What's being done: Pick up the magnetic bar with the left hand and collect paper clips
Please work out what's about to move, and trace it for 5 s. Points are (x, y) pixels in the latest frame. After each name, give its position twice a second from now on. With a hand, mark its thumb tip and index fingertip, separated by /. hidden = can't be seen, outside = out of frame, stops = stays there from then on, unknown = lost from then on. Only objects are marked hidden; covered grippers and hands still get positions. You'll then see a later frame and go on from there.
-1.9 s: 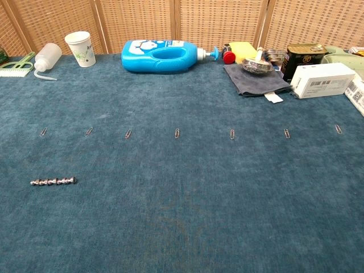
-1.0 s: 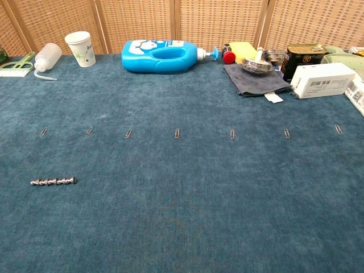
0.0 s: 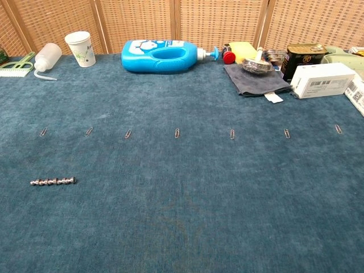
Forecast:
left robot hand: outside (5, 122)/(4, 119) (9, 136)/(24, 124) (10, 146)/(24, 135) (15, 158)/(28, 149) (24, 175)/(35, 165) (33, 181)/(42, 173) (38, 182)/(46, 175) (40, 184)/(48, 177) stops

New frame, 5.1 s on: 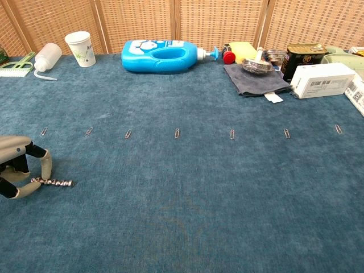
silver beaded magnetic bar: (53, 182) (43, 159) (10, 109) (1, 100) (10, 112) (21, 119) (31, 118) (61, 110) (69, 116) (76, 118) (86, 110)
metal paper clip: (44, 131) (44, 131) (44, 131) (44, 131) (44, 131) (44, 131) (49, 129) (78, 121) (85, 126) (92, 128) (102, 121)
metal paper clip: (89, 131) (89, 131) (89, 131) (89, 131) (89, 131) (89, 131) (89, 131) (89, 131) (89, 131) (91, 130) (100, 124)
left robot hand: (40, 184)/(45, 179) (30, 155)/(36, 154) (5, 106)/(6, 103) (0, 97)/(0, 94) (0, 108)/(1, 106) (10, 116)/(15, 115) (20, 114)/(24, 113) (51, 106)/(55, 105) (59, 111)/(63, 110) (66, 113)/(70, 113) (76, 106)/(80, 106)

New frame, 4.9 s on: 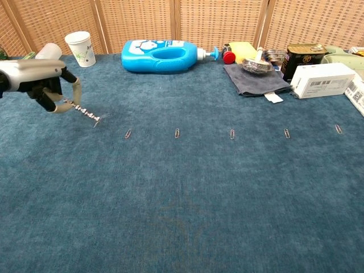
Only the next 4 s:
silver beaded magnetic bar: (82, 110) (102, 113) (115, 114) (100, 91) (90, 75) (99, 96) (102, 102) stops
metal paper clip: (98, 121) (118, 125) (130, 126) (116, 102) (107, 85) (111, 102) (112, 107) stops
metal paper clip: (97, 123) (115, 127) (128, 128) (114, 105) (106, 88) (110, 104) (111, 109) stops
metal paper clip: (128, 134) (128, 134) (126, 130) (112, 109) (104, 92) (103, 117) (104, 125) stops
left robot hand: (72, 105)/(76, 105) (93, 109)/(97, 109) (106, 109)/(110, 109) (90, 86)/(94, 85) (81, 71)/(85, 70) (82, 74)/(94, 59) (62, 69)/(77, 48) outside outside

